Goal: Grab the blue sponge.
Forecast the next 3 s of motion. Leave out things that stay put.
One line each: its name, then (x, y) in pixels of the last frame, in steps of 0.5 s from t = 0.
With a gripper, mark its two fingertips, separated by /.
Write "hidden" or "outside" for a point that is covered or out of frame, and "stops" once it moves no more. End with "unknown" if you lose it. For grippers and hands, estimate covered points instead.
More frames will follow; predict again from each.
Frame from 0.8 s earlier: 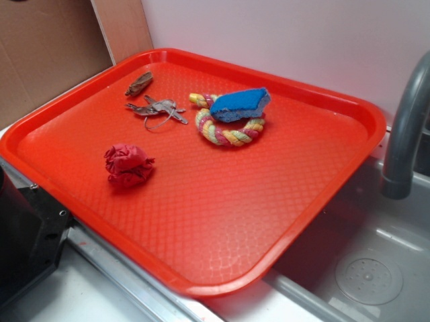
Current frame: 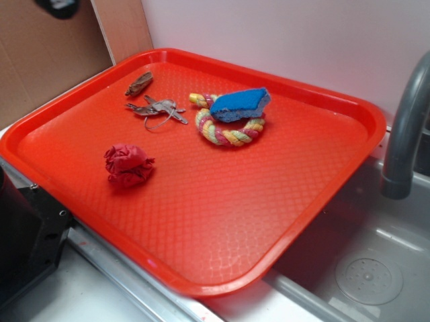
blue sponge: (241, 105) (241, 105) (241, 105) (241, 105) (241, 105) (250, 102) (255, 100)
multicolored rope: (228, 122) (228, 122) (228, 122) (228, 122) (228, 122) (234, 118) (239, 115)
robot's right gripper: outside/(68, 11) (132, 11)/(146, 42) (190, 40)/(193, 79) (216, 67)/(215, 105) (242, 74)/(238, 111) (260, 83)/(246, 117) (260, 96)/(251, 115)

